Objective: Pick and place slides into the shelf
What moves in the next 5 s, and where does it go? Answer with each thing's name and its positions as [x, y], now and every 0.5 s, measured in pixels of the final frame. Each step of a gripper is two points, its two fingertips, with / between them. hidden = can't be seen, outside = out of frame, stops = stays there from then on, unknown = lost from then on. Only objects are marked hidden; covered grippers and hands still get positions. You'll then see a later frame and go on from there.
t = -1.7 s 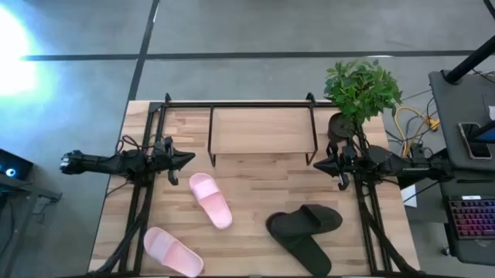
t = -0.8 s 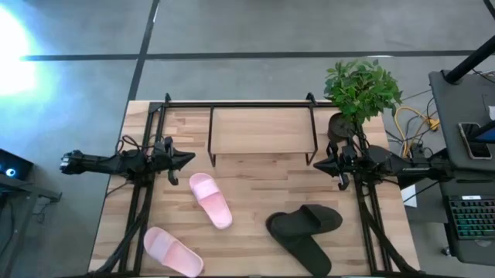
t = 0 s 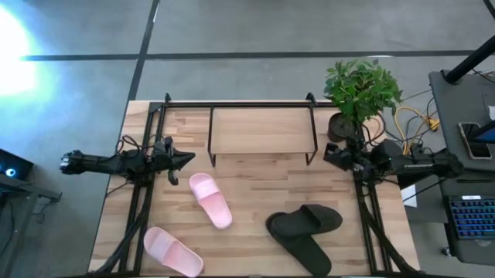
black slide sandal: [307, 221] [307, 221] [307, 221] [307, 221] [307, 221] [310, 220] [315, 220] [319, 219] [299, 205] [282, 192] [271, 188]
robot's left gripper: [196, 156]/[196, 156] [196, 156]/[196, 156] [191, 149]/[191, 149] [187, 144]/[187, 144] [194, 149]/[194, 149] [196, 151]/[196, 151] stops
robot's right gripper: [324, 161]/[324, 161] [306, 196]/[306, 196] [298, 223]/[298, 223] [278, 238]/[278, 238] [307, 249]/[315, 246] [310, 216]/[319, 209] [315, 224]/[324, 218] [332, 222]/[336, 221] [315, 204]/[315, 203] [288, 173]/[288, 173] [278, 170]/[278, 170]

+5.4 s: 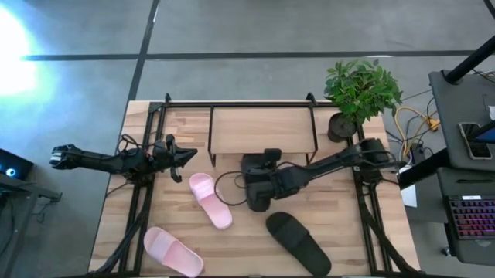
black slide sandal: [299, 243] [299, 243] [299, 243] [299, 243] [299, 243] [298, 240] [297, 232] [295, 224] [292, 212] [291, 206] [291, 206]
robot's left gripper: [199, 152]/[199, 152] [198, 152]/[198, 152] [198, 152]/[198, 152] [199, 152]/[199, 152] [201, 155]/[201, 155] [202, 159]/[202, 159] [203, 160]/[203, 160] [203, 160]/[203, 160] [205, 161]/[205, 161] [206, 161]/[206, 161] [208, 170]/[208, 170]
robot's right gripper: [261, 164]/[261, 163] [258, 166]/[259, 163] [264, 178]/[267, 171] [272, 195]/[278, 192] [279, 241]/[288, 242] [286, 251]/[296, 251] [284, 247]/[294, 247] [281, 230]/[290, 229] [279, 205]/[287, 205] [292, 230]/[298, 228] [309, 247]/[309, 247]

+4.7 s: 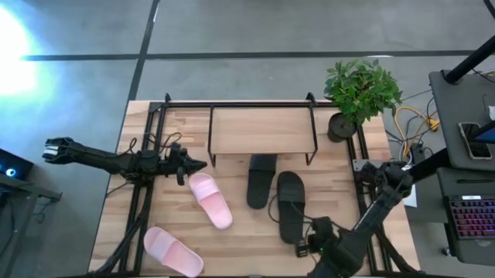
black slide sandal: [261, 178] [261, 178] [258, 175] [255, 173] stops
black slide sandal: [291, 206] [291, 206] [286, 200] [280, 195] [276, 190] [276, 190] [276, 190] [276, 190] [276, 190] [276, 190] [278, 185]
robot's left gripper: [207, 164]/[207, 164] [208, 170]/[208, 170] [208, 170]/[208, 170] [209, 171]/[209, 171] [209, 171]/[209, 171] [211, 183]/[211, 183] [242, 193]/[242, 193] [250, 194]/[250, 194] stops
robot's right gripper: [312, 238]/[314, 237] [309, 242]/[309, 242] [299, 221]/[299, 221] [291, 196]/[291, 196] [305, 189]/[305, 189] [303, 231]/[303, 231] [296, 232]/[296, 232] [286, 236]/[286, 236] [272, 226]/[272, 226] [272, 233]/[272, 233] [275, 219]/[275, 219]

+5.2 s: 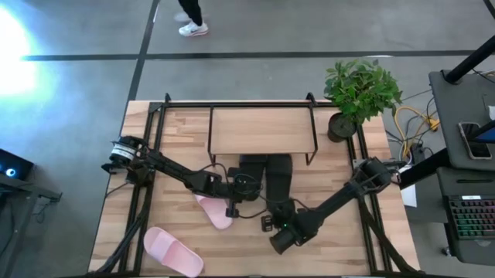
black slide sandal: [278, 181] [280, 174] [280, 171] [280, 171] [280, 171] [274, 169] [274, 167] [274, 164] [274, 161] [275, 157] [273, 150]
robot's left gripper: [249, 195]/[249, 195] [249, 196]/[249, 196] [238, 196]/[238, 196] [230, 186]/[230, 186] [235, 183]/[235, 183] [238, 184]/[238, 184] [235, 184]/[235, 184] [223, 184]/[223, 184] [218, 183]/[218, 183] stops
robot's right gripper: [273, 213]/[273, 213] [271, 203]/[271, 203] [279, 206]/[281, 206] [302, 199]/[302, 199] [293, 186]/[293, 186] [285, 175]/[285, 175] [284, 165]/[284, 165] [281, 184]/[281, 184] [269, 205]/[269, 205] [274, 189]/[274, 189] [270, 179]/[270, 179]

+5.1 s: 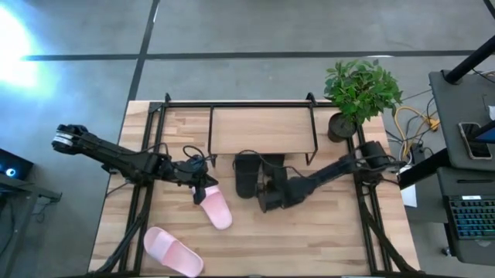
black slide sandal: [248, 168] [248, 168] [249, 162] [249, 154] [249, 147] stops
robot's left gripper: [218, 182]/[218, 182] [217, 182]/[217, 182] [214, 183]/[214, 183] [213, 183]/[213, 183] [213, 183]/[213, 183] [213, 182]/[213, 182] [213, 182]/[213, 182] [213, 181]/[213, 181] [213, 181]/[213, 181] [213, 181]/[213, 181] [202, 205]/[202, 205]
robot's right gripper: [269, 184]/[269, 184] [250, 206]/[250, 206] [243, 194]/[243, 194] [246, 179]/[246, 179] [245, 174]/[245, 174] [241, 180]/[241, 179] [265, 197]/[265, 197] [268, 181]/[268, 181] [270, 174]/[270, 174] [260, 182]/[260, 182] [242, 208]/[242, 208]

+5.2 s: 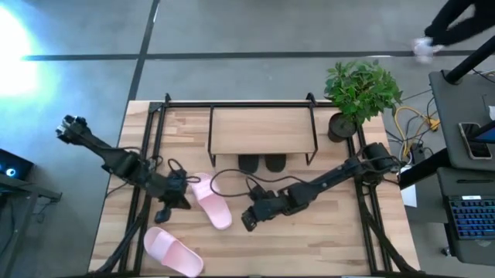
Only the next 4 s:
robot's left gripper: [190, 208]/[190, 208] [176, 225]/[176, 225] [165, 242]/[165, 242] [174, 211]/[174, 211] [174, 200]/[174, 200] [172, 197]/[172, 197] stops
robot's right gripper: [243, 214]/[244, 213] [243, 224]/[249, 219] [233, 214]/[239, 213] [218, 213]/[224, 216] [202, 198]/[207, 203] [210, 184]/[215, 189] [210, 182]/[215, 188] [209, 179]/[213, 183] [208, 181]/[210, 183]

